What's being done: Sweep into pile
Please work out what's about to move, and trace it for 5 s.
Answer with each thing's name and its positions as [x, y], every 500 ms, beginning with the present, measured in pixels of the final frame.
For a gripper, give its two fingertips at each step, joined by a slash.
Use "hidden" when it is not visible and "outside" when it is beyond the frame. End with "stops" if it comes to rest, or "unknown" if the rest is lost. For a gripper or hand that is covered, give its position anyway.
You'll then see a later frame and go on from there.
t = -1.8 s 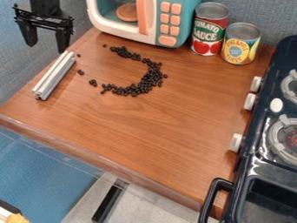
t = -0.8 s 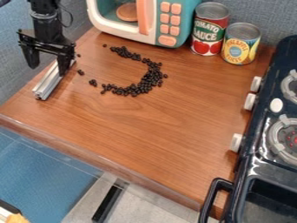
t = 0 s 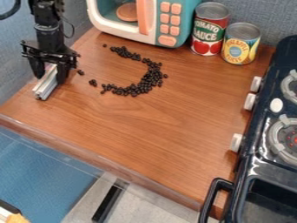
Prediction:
silver aluminum bar: [54, 75] [52, 72] [45, 54] [37, 47] [42, 51] [43, 52] [43, 54] [44, 55] [47, 56] [51, 58] [56, 58]
black robot gripper: [40, 78]/[60, 84] [41, 75]/[58, 80] [35, 57]/[51, 62] [27, 50]/[43, 54] [32, 53]/[47, 58] [33, 54]/[48, 59] [34, 55]/[48, 61] [35, 56]/[49, 62] [39, 57]/[52, 63] [42, 58]/[56, 64] [48, 59]/[61, 65]

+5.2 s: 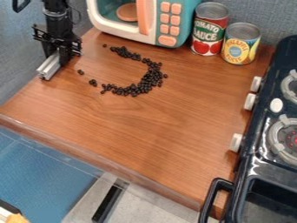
silver aluminum bar: [59, 58] [59, 59] [60, 64] [68, 71] [80, 78] [98, 87] [116, 96] [115, 96] [115, 96] [117, 94] [84, 56]
dark coffee beans: [135, 76] [135, 76] [135, 76] [135, 76] [136, 77] [139, 78] [142, 79] [142, 79] [142, 79] [143, 79] [145, 81]
black robot gripper: [50, 60]/[64, 66] [50, 61]/[64, 67] [51, 65]/[65, 71] [60, 72]/[73, 78] [70, 79]/[84, 86] [88, 88]/[102, 95] [105, 98]/[121, 105] [105, 98]/[121, 106] [105, 99]/[121, 105] [107, 98]/[124, 103] [72, 59]/[91, 63]

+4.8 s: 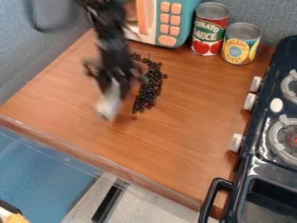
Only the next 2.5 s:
silver aluminum bar: [116, 89] [51, 22] hidden [28, 58] [36, 66] [47, 78]
black robot gripper: [105, 93]/[123, 98] [39, 24]/[59, 27] outside [19, 59]/[34, 66] [27, 66]/[42, 73] [38, 80]/[53, 86]

